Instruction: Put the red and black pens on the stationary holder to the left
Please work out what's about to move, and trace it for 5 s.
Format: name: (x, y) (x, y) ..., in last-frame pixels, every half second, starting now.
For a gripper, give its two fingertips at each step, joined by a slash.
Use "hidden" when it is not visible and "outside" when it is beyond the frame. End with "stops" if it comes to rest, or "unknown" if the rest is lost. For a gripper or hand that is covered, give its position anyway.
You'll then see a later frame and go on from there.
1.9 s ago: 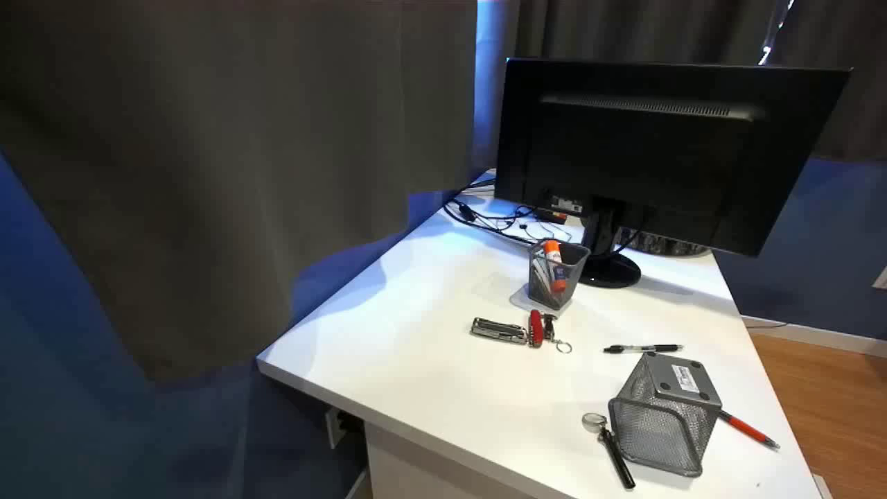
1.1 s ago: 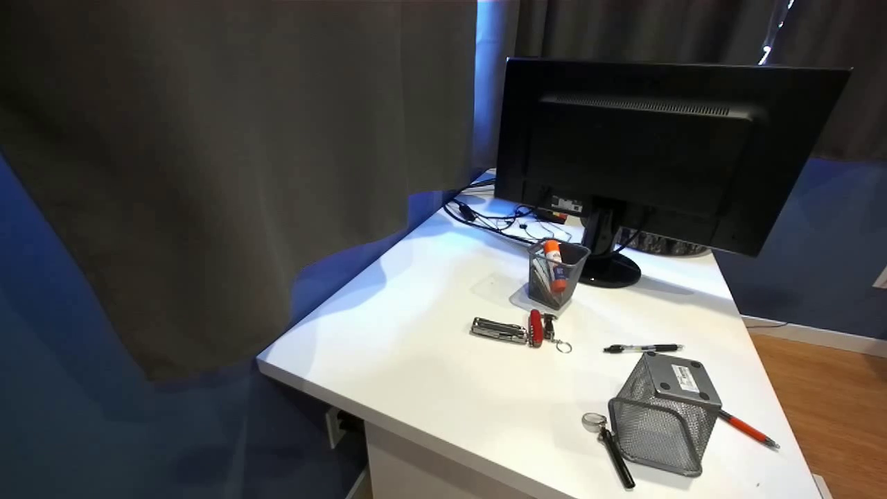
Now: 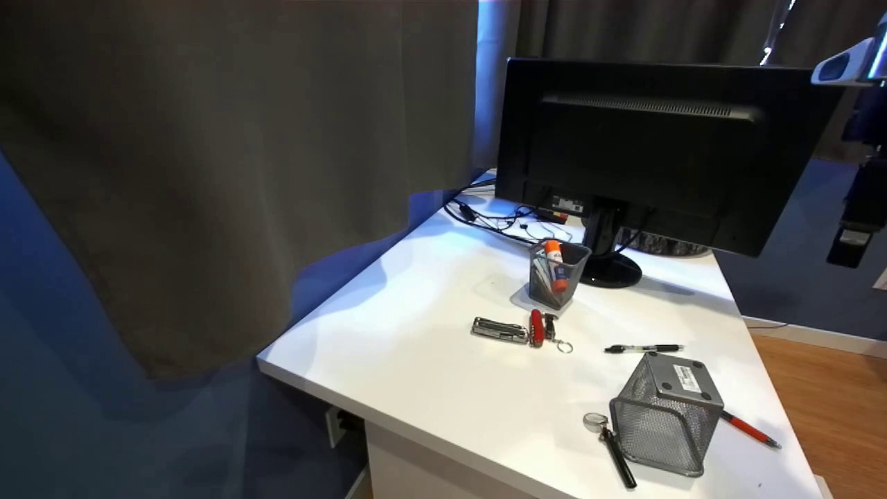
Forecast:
red pen: (736, 421) (736, 421) (736, 421) (736, 421) (736, 421) (736, 421) (735, 419) (733, 410) (730, 376) (725, 326) (714, 322)
gripper: (848, 245)/(843, 263) (844, 249)/(841, 268) (763, 312)/(762, 342) (744, 344)/(748, 380) (731, 365)/(734, 403) (721, 377)/(723, 414) (713, 395)/(713, 411) (710, 400)/(710, 405) (711, 369)/(711, 372) (718, 311)/(718, 315) (703, 309)/(704, 314)

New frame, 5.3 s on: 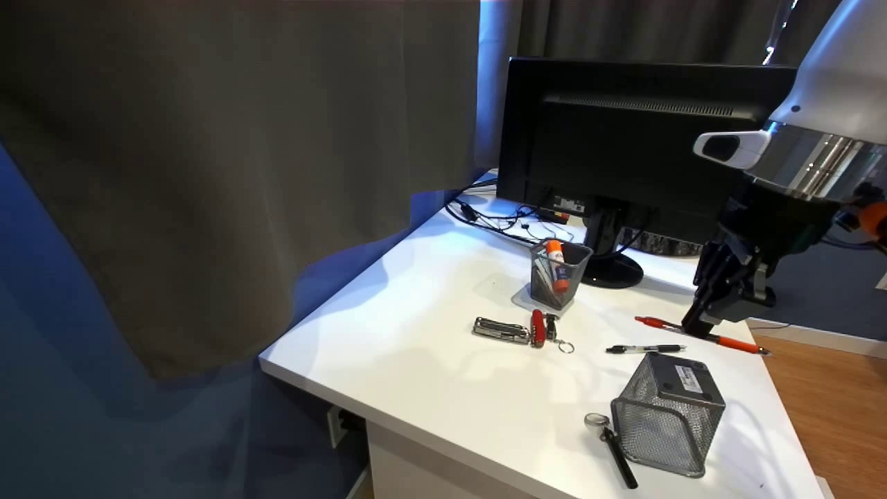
red pen: (701, 335) (694, 363) (696, 375) (696, 376) stops
gripper: (691, 328)/(693, 333) (684, 354)/(686, 359) (684, 368)/(686, 373) (683, 367)/(685, 371) (684, 372)/(686, 377) (680, 361)/(688, 379) (686, 304)/(702, 340) (691, 281)/(716, 318) (691, 286)/(717, 322) (672, 307)/(701, 340) (645, 323)/(673, 356)

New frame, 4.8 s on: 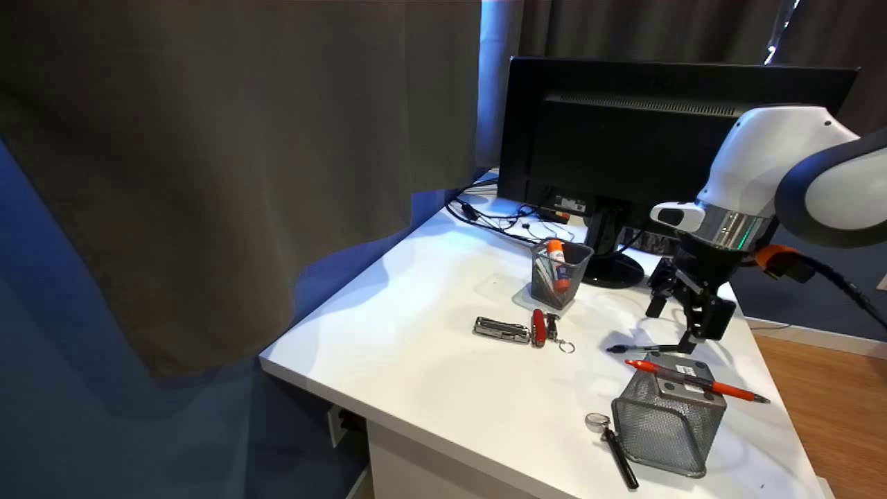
black pen: (644, 348) (644, 348) (644, 345) (642, 338) (651, 317) (667, 330) (684, 342) (699, 354) (699, 357) stops
gripper: (653, 318)/(682, 351) (638, 332)/(664, 364) (636, 337)/(647, 351) (640, 339)/(643, 343) (647, 318)/(650, 322) (672, 326)/(676, 330) (688, 344)/(693, 349) (693, 354)/(699, 359) stops

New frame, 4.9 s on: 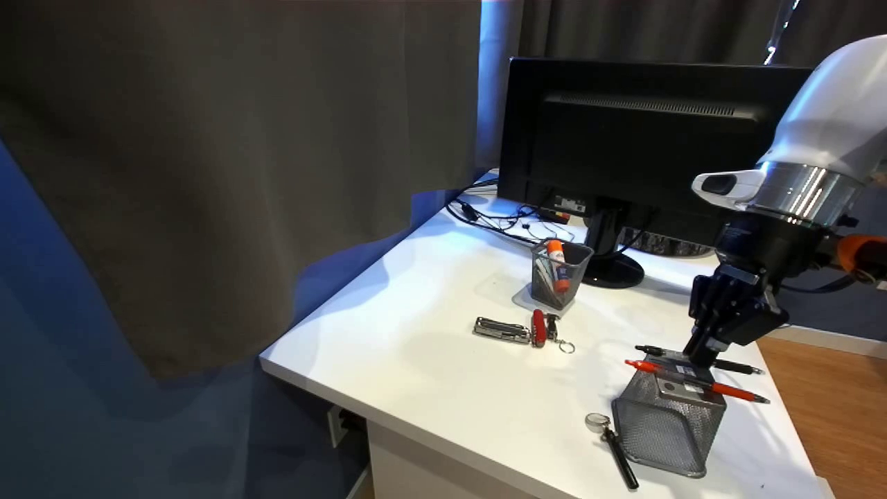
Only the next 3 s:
gripper: (692, 360)/(697, 364) (692, 362)/(697, 367) (689, 359)/(701, 370) (683, 344)/(713, 371) (681, 322)/(717, 353) (695, 255)/(730, 287) (720, 202)/(757, 236)

